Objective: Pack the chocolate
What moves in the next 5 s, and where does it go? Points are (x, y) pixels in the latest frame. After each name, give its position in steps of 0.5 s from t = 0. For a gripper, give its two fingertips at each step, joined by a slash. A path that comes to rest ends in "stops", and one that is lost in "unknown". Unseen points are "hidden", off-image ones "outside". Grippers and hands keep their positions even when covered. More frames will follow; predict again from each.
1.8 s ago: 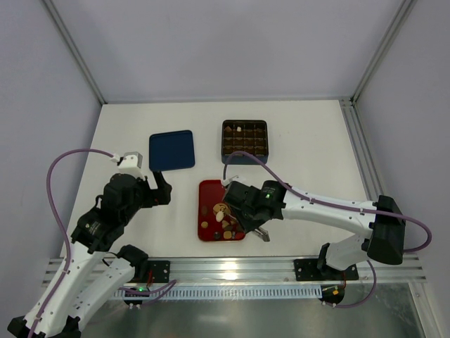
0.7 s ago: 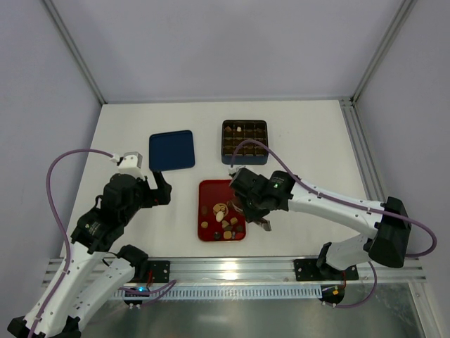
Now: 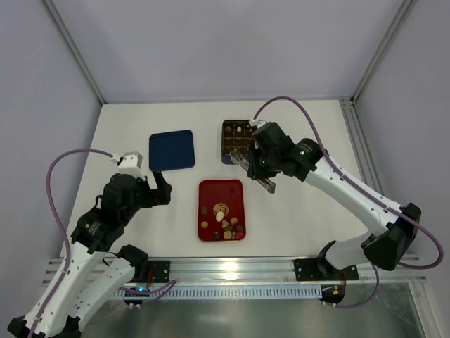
metal tongs: (252, 171) (240, 140) (238, 139) (239, 142) (239, 142) (239, 146) (242, 169) (245, 193) (251, 211) (254, 225) (250, 230)
oval caramel chocolate: (233, 153) (227, 128) (227, 127) (228, 132) (228, 135) stops
robot's right gripper: (250, 174)/(256, 173) (238, 144)/(243, 144) (236, 142)/(241, 141) (236, 145)/(241, 145) (236, 146)/(242, 145) (236, 146)/(242, 146) (237, 146)/(244, 145) (238, 185)/(245, 182) (251, 219)/(258, 216) (251, 227)/(260, 223) (247, 234)/(256, 230)

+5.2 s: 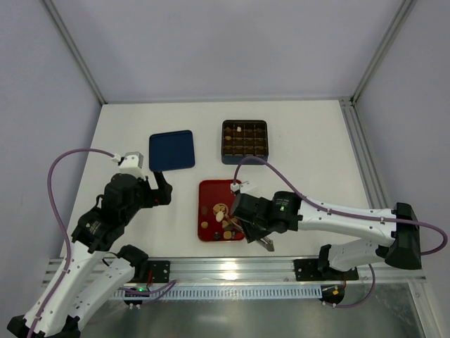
metal tongs: (249, 232) (250, 236) (250, 224) (248, 194) (244, 152) (244, 140) (245, 142) (246, 142) (251, 147) (250, 194) (255, 217)
square caramel chocolate: (233, 220) (233, 220) hidden hidden hidden hidden hidden hidden (238, 137) stops
robot's right gripper: (247, 236)/(256, 231) (249, 238)/(256, 234) (246, 227)/(252, 225) (252, 181)/(258, 180) (244, 147)/(250, 147) (242, 144)/(248, 143) (243, 146)/(250, 145) (242, 147)/(250, 145) (249, 148)/(257, 147) (247, 200)/(256, 196) (255, 235)/(263, 230)

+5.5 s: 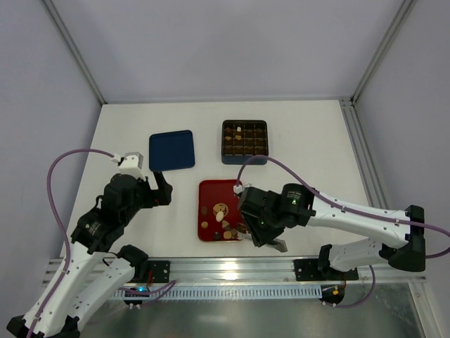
metal tongs: (261, 237) (260, 238) (258, 239) (258, 239) (256, 237) (255, 235) (255, 233) (255, 229) (254, 220) (254, 191) (255, 149)
dark brown chocolate: (240, 228) (240, 228) (240, 228) (238, 227) (236, 225) (236, 225) (237, 225) (237, 220) (235, 210) (236, 179) (241, 134)
robot's right gripper: (256, 243)/(264, 238) (257, 245)/(265, 240) (257, 246)/(265, 240) (257, 244)/(264, 238) (253, 240)/(261, 235) (252, 237)/(260, 232) (251, 235)/(258, 231) (253, 231)/(259, 227) (252, 224)/(258, 220) (251, 195)/(257, 193) (254, 150)/(260, 150)

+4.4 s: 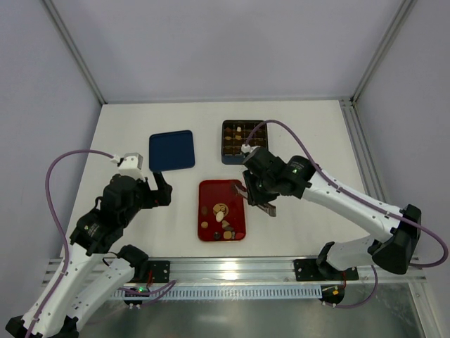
metal tongs: (254, 200) (255, 150) (257, 145) (258, 144) (257, 143) (279, 142) (303, 153) (306, 160) (305, 168) stops
dark brown chocolate: (235, 188) (240, 135) (247, 133) (250, 134) (249, 138) stops
robot's right gripper: (251, 201)/(257, 199) (254, 153)/(260, 153) (255, 146)/(261, 146) (254, 145)/(262, 146) (253, 145)/(262, 145) (269, 143)/(279, 144) (301, 160)/(310, 163) (302, 164)/(311, 168) (296, 173)/(309, 177) (293, 174)/(310, 180) (292, 177)/(312, 184)

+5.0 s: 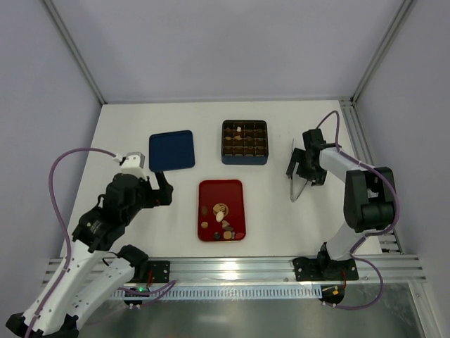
blue tin lid: (172, 150) (172, 150) (172, 150) (172, 150) (174, 145) (177, 146) (180, 149) (181, 147) (181, 144) (182, 143) (189, 140)
robot's left gripper: (145, 188)/(172, 187) (146, 168)/(172, 164) (141, 153)/(159, 146) (146, 153)/(156, 148) (152, 148)/(153, 148) (159, 150)/(159, 150) (157, 153)/(157, 152) (157, 149)/(157, 149) (158, 148)/(158, 148) (159, 148)/(159, 147) (161, 145)/(167, 140)
robot's right gripper: (291, 177)/(312, 184) (273, 161)/(294, 166) (236, 152)/(255, 154) (221, 145)/(239, 146) (205, 140)/(222, 140) (198, 138)/(215, 138) (197, 140)/(213, 139) (194, 142)/(210, 140) (187, 141)/(201, 142) (186, 142)/(190, 144) (195, 143)/(196, 143)

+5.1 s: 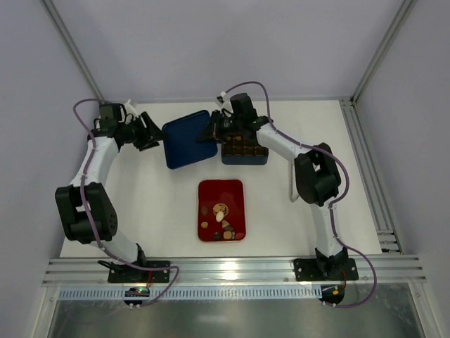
blue tin lid: (190, 139) (213, 131) (220, 129) (224, 130) (225, 131) (222, 132) (225, 124) (231, 124) (234, 119) (242, 122) (242, 121)
robot's left gripper: (159, 143)/(167, 137) (177, 137)/(197, 142) (212, 155)/(231, 174) (220, 147)/(233, 166) (213, 137)/(224, 152) (220, 138)/(222, 140) (226, 134)/(227, 136) (229, 135)/(230, 136) (222, 120)/(223, 121) (236, 123)/(237, 122) (233, 118)/(234, 117)
robot's right gripper: (196, 141)/(197, 142) (220, 133)/(220, 134) (229, 128)/(230, 129) (231, 133)/(231, 134) (232, 132)/(233, 133) (229, 135)/(230, 135) (226, 126)/(236, 136) (244, 98)/(258, 113) (272, 90)/(289, 103) (266, 113)/(283, 124) (261, 124)/(278, 134)

